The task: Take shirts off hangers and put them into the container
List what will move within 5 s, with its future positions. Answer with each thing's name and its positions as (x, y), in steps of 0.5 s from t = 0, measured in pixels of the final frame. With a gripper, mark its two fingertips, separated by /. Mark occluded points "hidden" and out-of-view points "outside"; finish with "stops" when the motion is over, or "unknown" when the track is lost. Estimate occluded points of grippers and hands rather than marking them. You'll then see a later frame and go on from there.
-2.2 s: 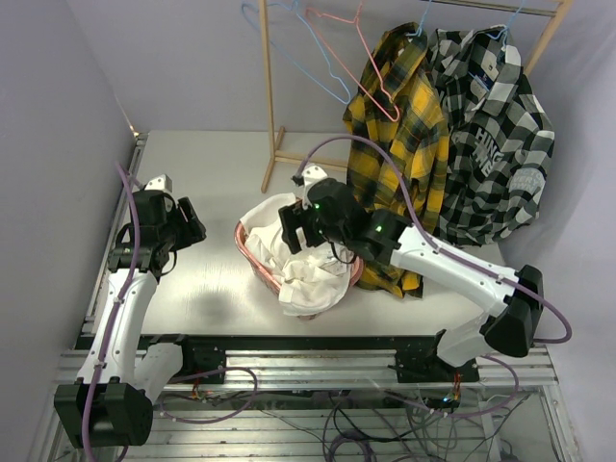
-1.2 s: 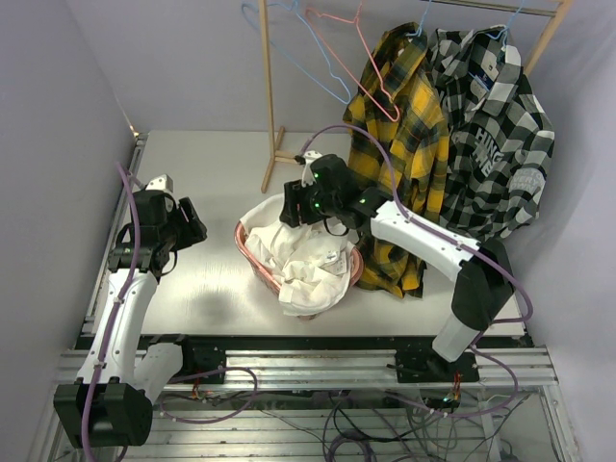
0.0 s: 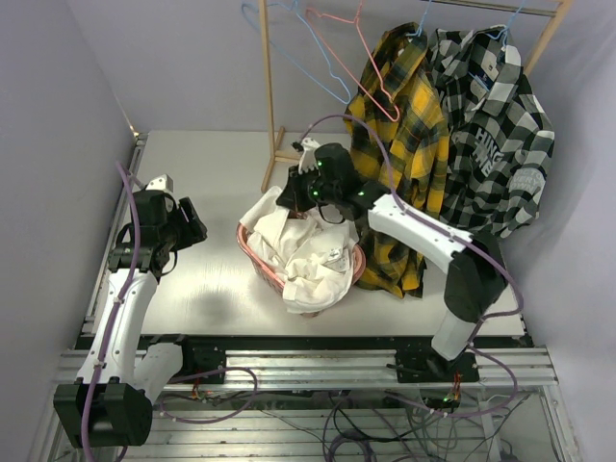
robot's right gripper: (278, 202)/(279, 201) (294, 174)/(294, 174) (313, 181)/(313, 180) (296, 207)/(296, 206) (288, 268)/(289, 267) (281, 275)/(282, 274) (271, 266)/(280, 257) (268, 219)/(282, 207) (342, 145)/(372, 135) (417, 79)/(447, 79) (444, 51)/(467, 53)

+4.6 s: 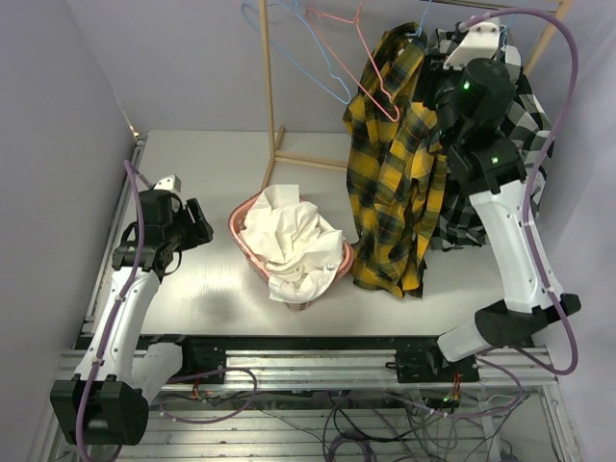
yellow plaid shirt: (397, 162) (397, 162) (396, 162) (395, 162) (399, 163) (408, 174) (417, 186) (410, 221) (392, 227) (379, 220) (373, 213)
blue wire hanger: (409, 64) (409, 64) (409, 64) (409, 63) (416, 65) (431, 84) (446, 103) (418, 173) (382, 176) (358, 158) (345, 144)
robot's left gripper: (191, 236)/(212, 230) (194, 237)/(214, 232) (194, 237)/(215, 232) (195, 237)/(216, 232) (196, 237)/(215, 232) (196, 237)/(215, 232) (199, 225)/(220, 222) (214, 197)/(235, 201) (222, 151)/(240, 166) (248, 99)/(275, 112) (240, 128)/(271, 144)
robot's right gripper: (425, 70)/(454, 71) (436, 59)/(457, 60) (419, 79)/(435, 80) (421, 88)/(423, 89) (430, 84)/(431, 84) (449, 82)/(450, 82) (465, 142)/(466, 142) (446, 214)/(447, 213) (417, 225)/(418, 225) (402, 193)/(403, 192) (388, 171)/(389, 170)

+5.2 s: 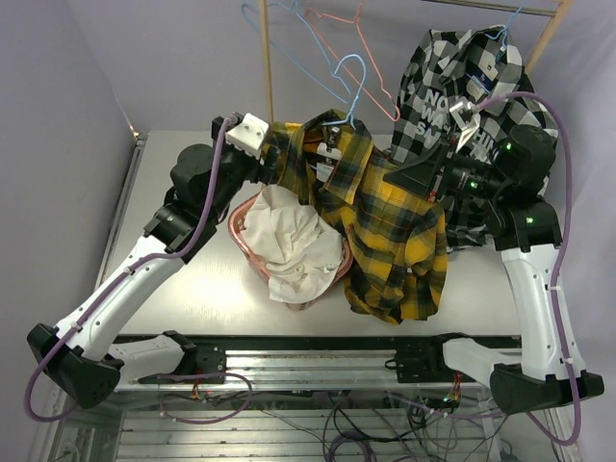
yellow plaid shirt: (372, 214) (373, 214) (372, 214) (371, 200) (360, 183) (357, 170) (356, 159) (357, 153) stops
blue wire hanger: (340, 145) (340, 146) (339, 148) (337, 128) (337, 106) (336, 91) (334, 79) (338, 71) (337, 73) stops
robot's left gripper: (247, 128)/(278, 146) (265, 121)/(294, 142) (281, 118)/(299, 133) (287, 127)/(287, 127) (273, 107)/(273, 107) (293, 105)/(293, 105) (271, 97)/(271, 97) (278, 96)/(278, 96) (278, 104)/(278, 104) stops
robot's right gripper: (385, 175)/(385, 174) (384, 179)/(384, 179) (383, 184)/(384, 183) (393, 154)/(399, 150) (413, 143)/(432, 132) (405, 148)/(427, 142) (426, 139)/(451, 136) (375, 174)/(390, 162) (344, 170)/(366, 159) (345, 154)/(366, 145) (335, 155)/(355, 146)

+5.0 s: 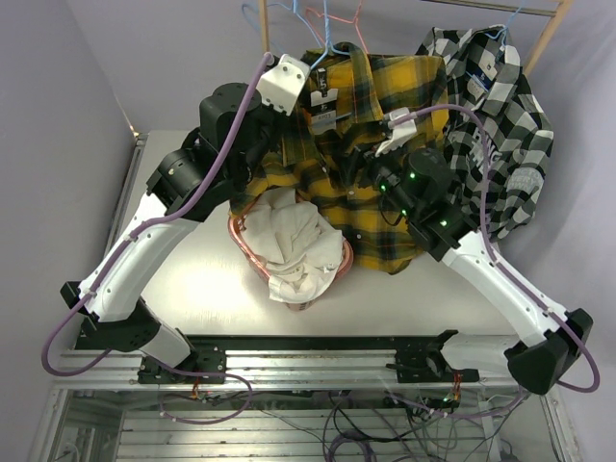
yellow plaid shirt: (355, 154) (353, 166) (355, 181) (361, 172) (358, 170) (342, 180) (327, 191) (317, 197) (318, 200) (321, 205) (320, 210)
blue wire hanger: (334, 76) (325, 101) (314, 143) (310, 149) (309, 151) (317, 143) (324, 134) (327, 131) (323, 147) (319, 172) (314, 176)
robot's left gripper: (274, 107)/(274, 107) (266, 128)/(266, 128) (257, 165)/(257, 165) (251, 178)/(251, 178) (247, 186)/(247, 186) (276, 155)/(276, 155) (279, 133)/(279, 133) (273, 155)/(273, 155) (267, 164)/(267, 164) (251, 196)/(251, 196) (244, 198)/(244, 198)
robot's right gripper: (335, 153)/(356, 145) (392, 138)/(393, 138) (441, 118)/(442, 118) (464, 77)/(466, 77) (447, 55)/(449, 55) (432, 125)/(433, 125) (386, 186)/(409, 178) (375, 170)/(392, 163) (390, 166)/(391, 166) (420, 121)/(421, 121) (414, 134)/(415, 134)

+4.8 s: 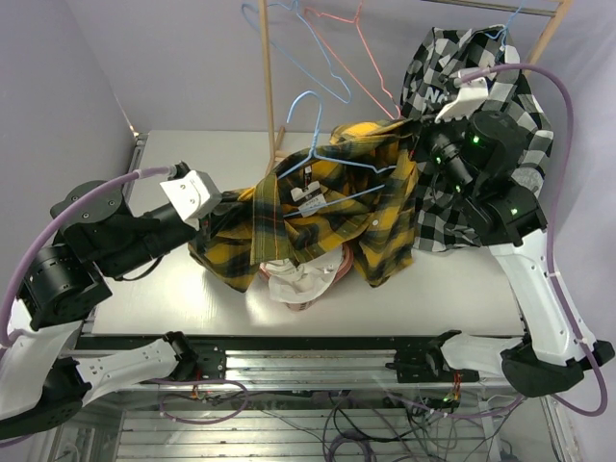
yellow plaid shirt: (321, 207) (315, 216) (314, 218) (318, 211) (316, 214) (315, 217) (314, 213) (314, 208) (345, 189) (368, 185) (373, 200)
blue wire hanger: (312, 176) (319, 175) (331, 168) (352, 151) (367, 151) (381, 150) (386, 151) (389, 151) (411, 138) (436, 137) (438, 155)
robot's left gripper: (243, 200)/(243, 200) (253, 194)/(253, 194) (267, 181)/(267, 181) (299, 155)/(299, 155) (328, 149)/(328, 149) (309, 156)/(309, 156) (315, 164)/(315, 164) (330, 135)/(330, 135) (390, 82)/(390, 82) (423, 84)/(423, 84) (409, 121)/(410, 122)
robot's right gripper: (406, 121)/(407, 121) (418, 161)/(418, 161) (425, 174)/(426, 173) (441, 178)/(469, 176) (434, 183)/(457, 173) (428, 176)/(451, 166) (421, 173)/(443, 162) (440, 168)/(442, 168) (448, 175)/(450, 175) (488, 175)/(489, 176) (494, 178)/(495, 178)

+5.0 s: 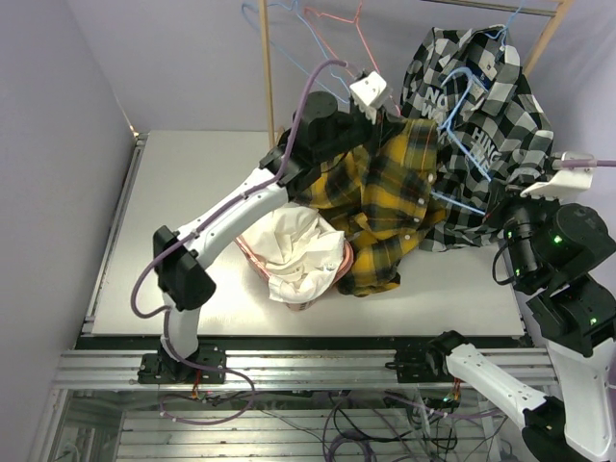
yellow plaid shirt: (373, 200) (366, 228) (366, 228) (366, 228) (366, 228) (364, 229) (359, 233) (358, 227) (363, 217) (369, 216) (367, 221)
blue wire hanger: (438, 156) (409, 252) (409, 252) (409, 252) (411, 251) (415, 245) (408, 229) (403, 206) (403, 190) (405, 184) (405, 194)
robot's left gripper: (406, 125)/(408, 126) (351, 161)/(360, 170) (373, 146)/(386, 161) (372, 200)/(382, 216) (385, 221)/(394, 245) (381, 231)/(384, 237) (367, 235)/(367, 235) (372, 196)/(372, 196) (366, 183)/(366, 183) (361, 176)/(361, 176) (357, 185)/(357, 185)
robot's right gripper: (494, 178)/(496, 178) (494, 178)/(495, 178) (431, 218)/(442, 219) (449, 236)/(463, 239) (449, 237)/(463, 240) (449, 236)/(463, 238) (450, 230)/(464, 233) (442, 216)/(467, 220) (442, 192)/(469, 191) (473, 188)/(500, 185) (459, 194)/(486, 188)

